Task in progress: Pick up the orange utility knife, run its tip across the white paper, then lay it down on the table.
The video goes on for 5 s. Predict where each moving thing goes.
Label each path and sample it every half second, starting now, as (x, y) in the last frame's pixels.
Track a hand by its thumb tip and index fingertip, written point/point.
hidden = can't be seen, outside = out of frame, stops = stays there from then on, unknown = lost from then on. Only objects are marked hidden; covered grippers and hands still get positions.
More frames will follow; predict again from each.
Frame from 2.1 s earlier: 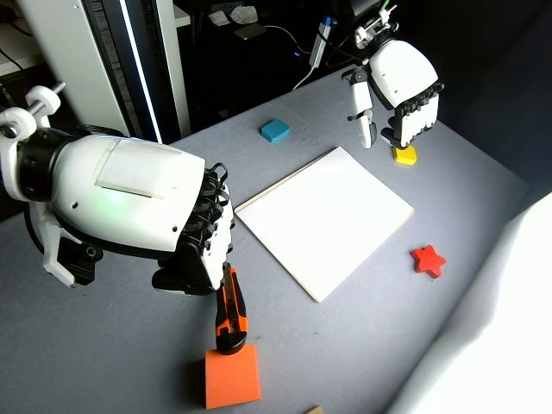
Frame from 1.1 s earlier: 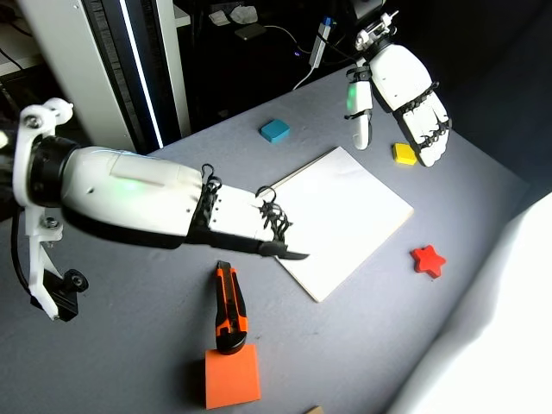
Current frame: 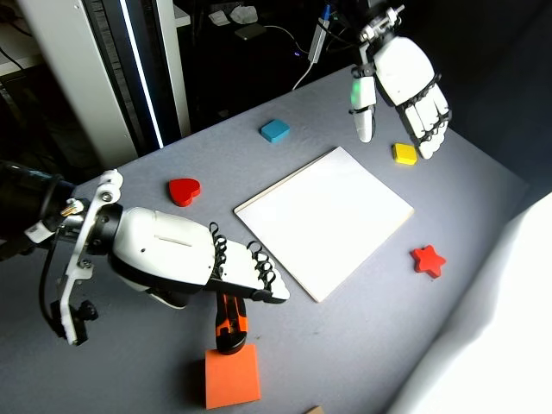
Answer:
orange and black utility knife: (230, 310) (230, 310) (230, 310) (230, 310) (230, 310) (237, 307) (243, 304) (235, 308) (238, 307) (248, 302) (258, 285)
orange cube: (232, 376) (232, 376) (232, 376) (232, 376) (231, 375) (232, 371) (226, 369) (212, 381) (206, 386) stops
left robot hand: (183, 302)/(276, 276) (196, 315)/(284, 296) (208, 324)/(291, 308) (216, 328)/(298, 315) (220, 330)/(303, 318) (225, 328)/(299, 308) (231, 325)/(283, 291) (228, 327)/(261, 292) (231, 325)/(259, 288) (240, 320)/(272, 281) (251, 308)/(292, 268)
right robot hand: (366, 140)/(425, 156) (353, 143)/(413, 163) (352, 145)/(414, 165) (351, 145)/(414, 166) (351, 145)/(415, 166) (352, 144)/(415, 164) (350, 142)/(411, 161) (348, 142)/(409, 159) (346, 141)/(407, 159) stops

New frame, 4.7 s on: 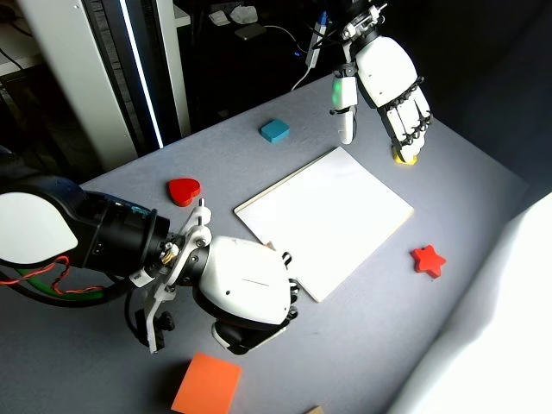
orange and black utility knife: (252, 300) (262, 275) (272, 250) (292, 215) (302, 195) (309, 186) (309, 192) (300, 201) (293, 210) (280, 232) (253, 277)
left robot hand: (244, 318)/(277, 278) (256, 301)/(302, 261) (267, 283)/(328, 244) (284, 252)/(353, 216) (316, 224)/(359, 195) (336, 209)/(362, 184) (336, 214)/(359, 191) (328, 225)/(353, 200) (320, 238)/(352, 211) (299, 262)/(340, 235) (263, 301)/(305, 277)
right robot hand: (346, 141)/(406, 160) (343, 143)/(403, 162) (340, 144)/(399, 164) (338, 145)/(397, 166) stops

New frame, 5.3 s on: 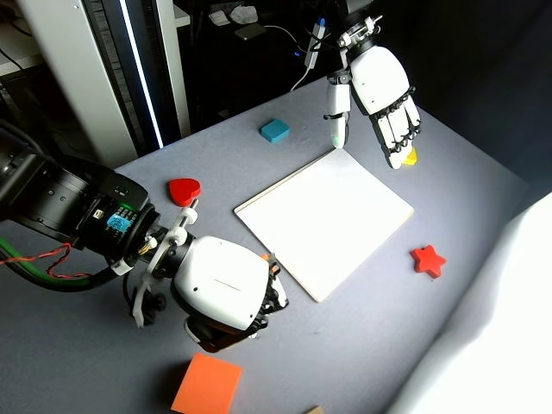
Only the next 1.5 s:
orange and black utility knife: (237, 304) (230, 302) (224, 303) (220, 316)
left robot hand: (241, 324)/(285, 303) (228, 316)/(272, 300) (219, 300)/(266, 297) (228, 252)/(287, 290)

